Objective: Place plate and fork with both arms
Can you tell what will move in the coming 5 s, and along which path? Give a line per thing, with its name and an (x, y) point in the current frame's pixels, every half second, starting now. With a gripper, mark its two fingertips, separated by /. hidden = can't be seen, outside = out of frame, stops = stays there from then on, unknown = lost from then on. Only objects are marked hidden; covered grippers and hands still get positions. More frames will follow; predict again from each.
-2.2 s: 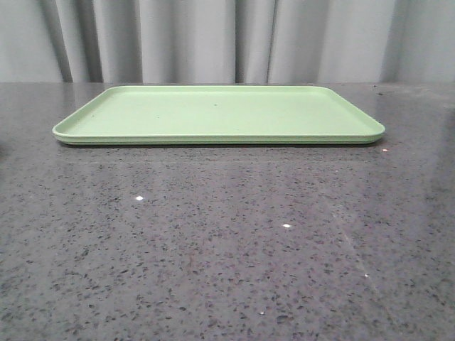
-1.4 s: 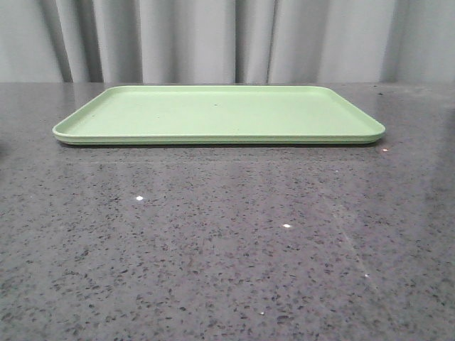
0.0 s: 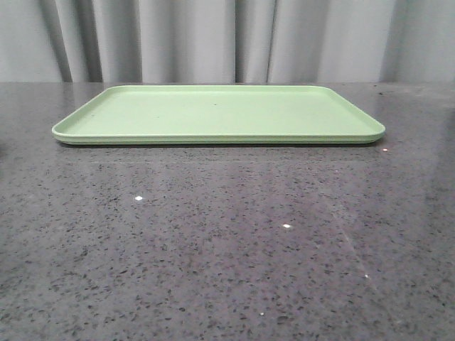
cream round plate: hidden hidden hidden hidden hidden hidden hidden hidden (1, 121) (2, 111) (3, 100)

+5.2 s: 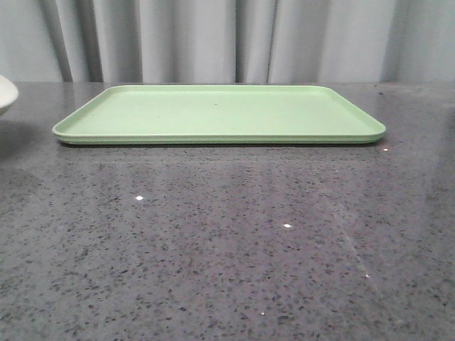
cream round plate: (4, 95) (14, 46) (81, 35) (167, 65) (200, 90) (201, 104) stops
yellow plastic fork: hidden (21, 23) (105, 32) (199, 63) (227, 89) (226, 102) stops
light blue spoon: hidden hidden (128, 36) (169, 61) (200, 87) (200, 101) stops
left gripper: outside outside (51, 36)/(58, 31) (99, 61)/(106, 56) (136, 85)/(143, 81) (137, 101)/(145, 97) (138, 103)/(146, 100) (136, 102)/(148, 98) (127, 91)/(156, 77) outside outside

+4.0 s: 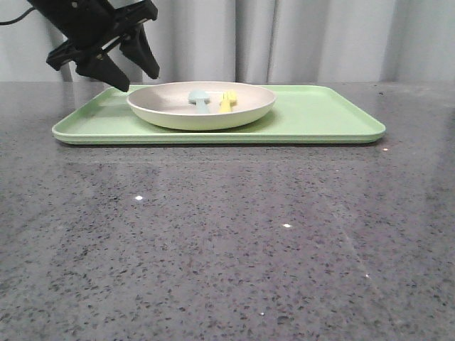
right gripper: outside outside outside outside outside outside outside (212, 57)/(257, 58) (210, 91)/(253, 91) (211, 95)/(254, 96) (212, 101)/(254, 101)

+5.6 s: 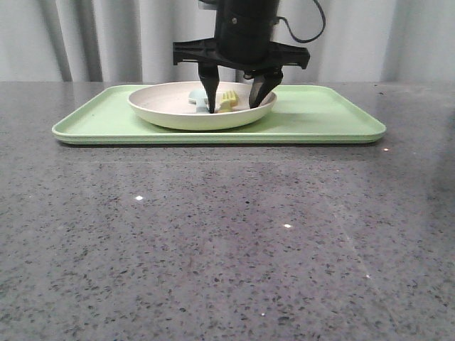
yellow plastic fork: (227, 103) (228, 103) (234, 102) (236, 85) (263, 52) (302, 35) (313, 62) (310, 90) (306, 104) (308, 108) (308, 109)
right gripper: (212, 113)/(252, 109) (218, 113)/(242, 110) (225, 112)/(236, 109) (226, 93)/(237, 90) (253, 61)/(264, 58) (293, 44)/(303, 41) (304, 72)/(314, 68) (300, 99)/(310, 95) (295, 112)/(306, 108) (297, 116)/(308, 112) (297, 117)/(308, 112)

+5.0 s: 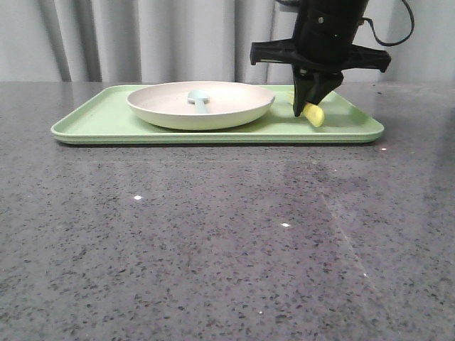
yellow plastic fork: (308, 109) (309, 114) (309, 114) (305, 116) (302, 117) stops

